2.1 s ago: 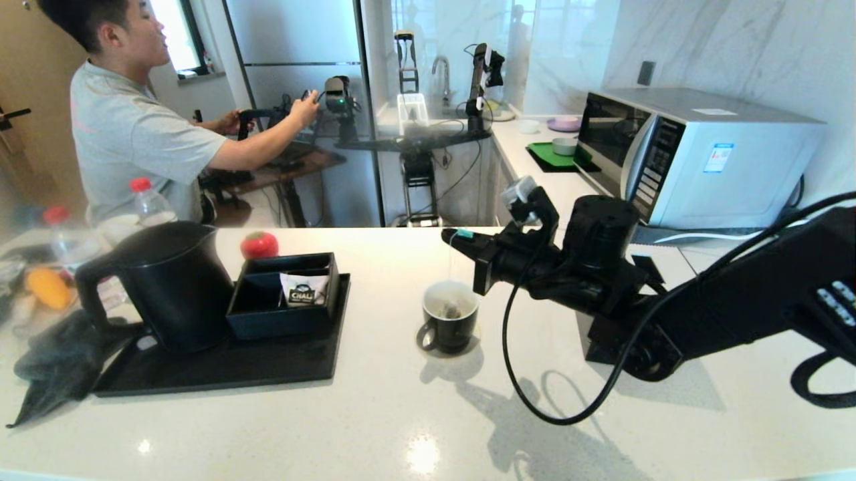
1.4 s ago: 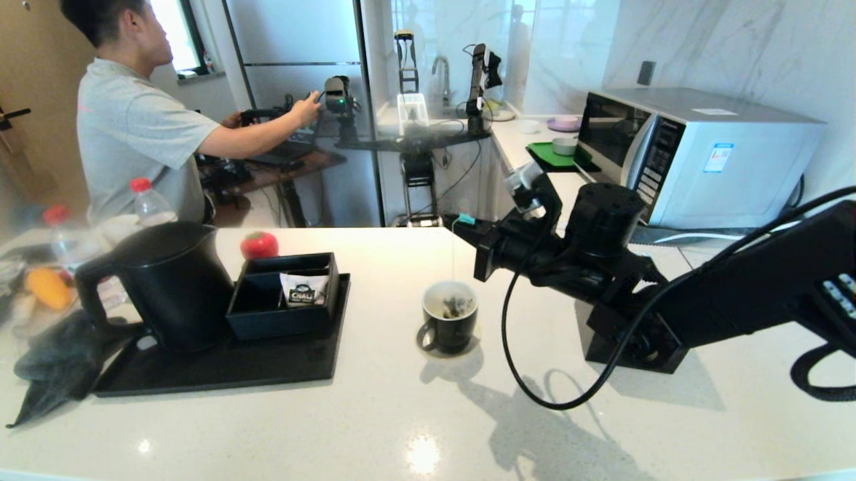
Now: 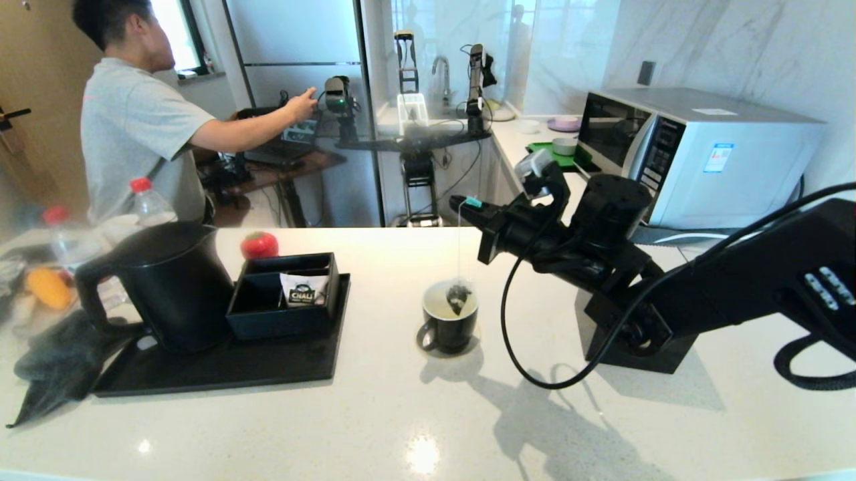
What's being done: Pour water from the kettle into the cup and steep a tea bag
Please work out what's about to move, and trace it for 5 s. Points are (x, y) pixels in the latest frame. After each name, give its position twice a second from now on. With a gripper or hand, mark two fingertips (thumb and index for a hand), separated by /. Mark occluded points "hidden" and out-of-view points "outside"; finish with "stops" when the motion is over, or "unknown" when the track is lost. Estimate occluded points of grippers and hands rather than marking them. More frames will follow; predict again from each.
tea bag with teal tag: (459, 295) (457, 301) (452, 314) (452, 315) (454, 314) (456, 312) (458, 306) (462, 300) (466, 298) (471, 296) (497, 289)
human hand on the right: (313, 88)/(318, 100) (316, 95)/(321, 107) (316, 100)/(321, 114) (320, 107)/(324, 118) (323, 110)/(326, 120) stops
robot's right gripper: (454, 199)/(455, 199) (459, 213)/(460, 212) (462, 251)/(463, 250) (460, 257)/(461, 257) (461, 268)/(462, 267) (462, 252)/(463, 251) (465, 226)/(466, 225) (477, 216)/(478, 215) (485, 216)/(486, 216) (490, 214)/(491, 213) (507, 203)/(508, 203)

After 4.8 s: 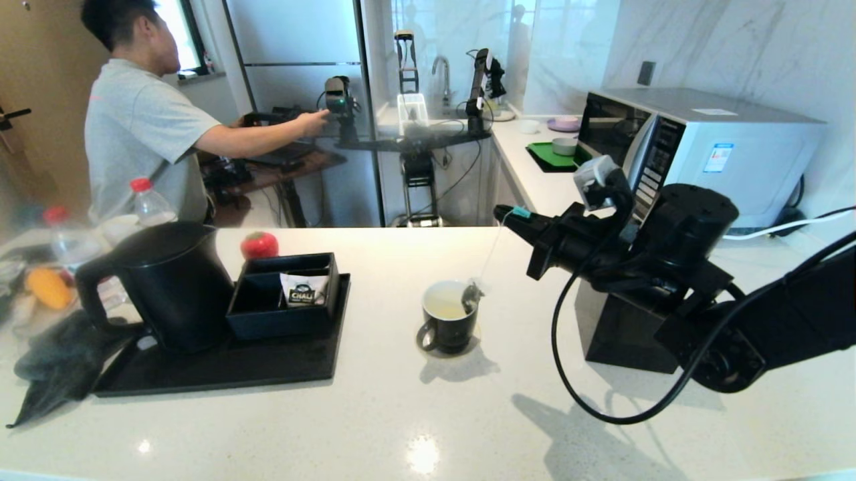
tea bag with teal tag: (473, 293) (532, 283) (578, 254) (622, 224) (639, 227) (647, 241) (651, 263) hidden hidden hidden hidden
human hand on the right: (328, 111)/(329, 120) (325, 108)/(326, 118) (312, 111)/(315, 117) (297, 114)/(303, 116) (288, 114)/(298, 115) (281, 113)/(294, 113) (281, 112)/(295, 111) stops
robot's right gripper: (499, 209)/(500, 208) (533, 183)/(534, 182) (608, 133)/(609, 133) (652, 115)/(653, 115) (670, 131)/(671, 131) (687, 135)/(688, 134) (686, 164)/(687, 164) (681, 183)/(682, 182) (673, 215)/(674, 215) (666, 230)/(667, 229) (663, 240)/(664, 240)

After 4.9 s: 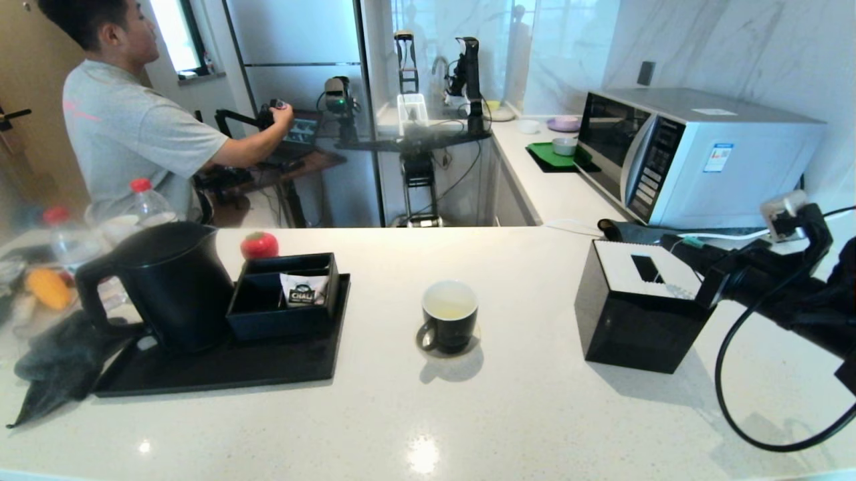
human hand on the right: (274, 108)/(290, 106) (283, 114)/(298, 114) (279, 101)/(288, 96) (277, 94)/(284, 88) (282, 102)/(285, 90) (281, 109)/(282, 96) (284, 126)/(286, 112) (285, 137)/(287, 125) (285, 143)/(289, 130) stops
human hand on the left: outside outside (218, 160)/(226, 163) (218, 159)/(226, 162) outside (202, 119)/(215, 110) (205, 120)/(219, 111) stops
robot's right gripper: (663, 239)/(665, 239) (661, 242)/(662, 242) (661, 243)/(662, 242) (652, 247)/(671, 239) (669, 248)/(710, 234) (682, 240)/(733, 225) (692, 238)/(749, 220) (720, 239)/(758, 227) (818, 242)/(820, 241) outside outside

